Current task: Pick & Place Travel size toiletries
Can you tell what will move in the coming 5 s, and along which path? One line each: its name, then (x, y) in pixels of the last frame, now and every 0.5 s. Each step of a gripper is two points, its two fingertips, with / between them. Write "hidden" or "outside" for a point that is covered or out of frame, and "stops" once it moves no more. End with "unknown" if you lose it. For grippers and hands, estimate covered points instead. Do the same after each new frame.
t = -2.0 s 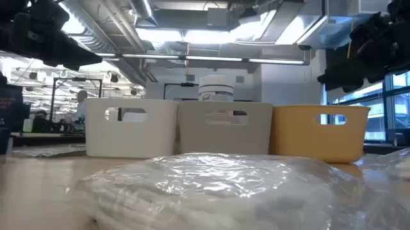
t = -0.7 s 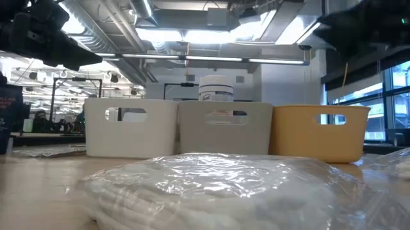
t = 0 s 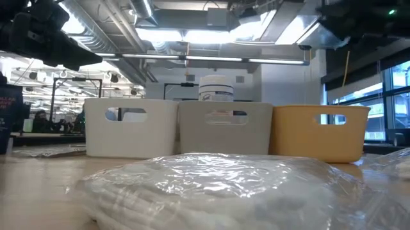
robot's right gripper: (314, 16)/(316, 26) (299, 58)/(305, 65) (285, 67)/(293, 73) (277, 80)/(287, 84) (278, 105)/(289, 108) (279, 116)/(290, 119) (291, 123)/(303, 125) (294, 133)/(307, 134) (293, 138)/(306, 139) (292, 149)/(305, 149) (293, 149)/(302, 149)

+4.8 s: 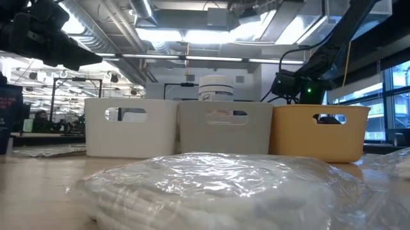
robot's right gripper: (293, 149)/(304, 149) (282, 143)/(292, 143) (279, 133)/(286, 133) (313, 123)/(315, 122) (307, 103)/(307, 103) (313, 83)/(313, 83) (329, 109)/(323, 107) (329, 134)/(317, 128) (327, 143)/(318, 138) (330, 153)/(321, 148) (302, 134)/(300, 131)

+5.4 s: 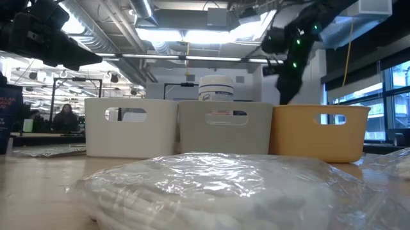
robot's right gripper: (279, 107)/(280, 106) (284, 78)/(284, 78) (308, 82)/(308, 82) (329, 98)/(329, 98) (320, 110)/(324, 110) (311, 109)/(322, 111) (323, 121)/(339, 119) (327, 135)/(347, 132) (323, 146)/(344, 147) (332, 153)/(349, 154) (334, 154)/(347, 154)

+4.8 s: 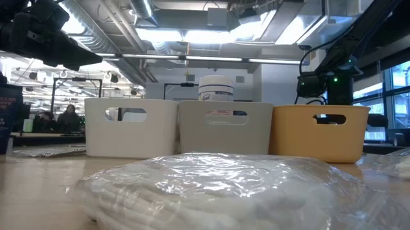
dark blue toiletry tube: hidden hidden hidden hidden (283, 90) (287, 94) (291, 98) hidden hidden hidden hidden
robot's right gripper: (333, 153)/(347, 154) (333, 153)/(347, 153) (325, 142)/(337, 144) (298, 112)/(307, 118) (282, 84)/(288, 92) (290, 66)/(297, 78) (294, 92)/(303, 101) (296, 123)/(307, 130) (307, 131)/(319, 137) (287, 118)/(308, 132) (270, 88)/(279, 99)

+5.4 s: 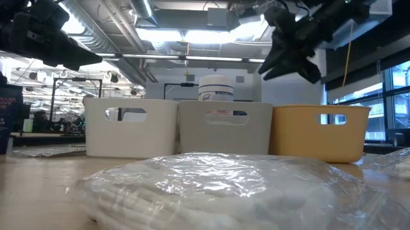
yellow plastic bin: (319, 133) (319, 133) (319, 133) (319, 133) (319, 133) (319, 133) (319, 133) (319, 133) (319, 133) (322, 120) (325, 125)
robot's right gripper: (259, 73)/(263, 78) (312, 91)/(316, 92) (317, 90)/(324, 90) (310, 109)/(316, 109) (315, 120)/(323, 122) (317, 114)/(327, 119) (325, 122)/(334, 126) (346, 132)/(359, 134) (341, 143)/(357, 144) (337, 153)/(353, 152) (339, 155)/(354, 155)

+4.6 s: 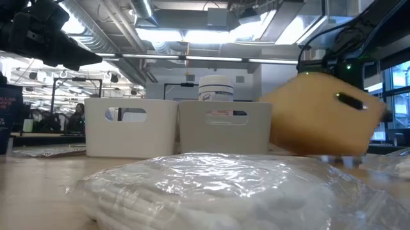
yellow plastic bin: (323, 116) (326, 128) (327, 132) stops
small white toiletry packet: hidden hidden hidden hidden hidden (268, 42) (255, 30) (247, 9) (237, 7) stops
robot's left gripper: (101, 59)/(101, 59) (101, 60)/(101, 59) (101, 59)/(101, 59) (101, 60)/(101, 59) (101, 59)/(101, 59) (102, 54)/(102, 54) (109, 18)/(109, 18) (135, 13)/(135, 12) (178, 7)/outside outside outside
robot's right gripper: (338, 155)/(354, 154) (340, 155)/(354, 155) (346, 155)/(350, 155) (349, 141)/(349, 141) (284, 71)/(284, 71) (267, 44)/(267, 44) (250, 38)/(250, 38) (244, 8)/(244, 8) (228, 4)/(228, 4) (234, 4)/(234, 4) outside

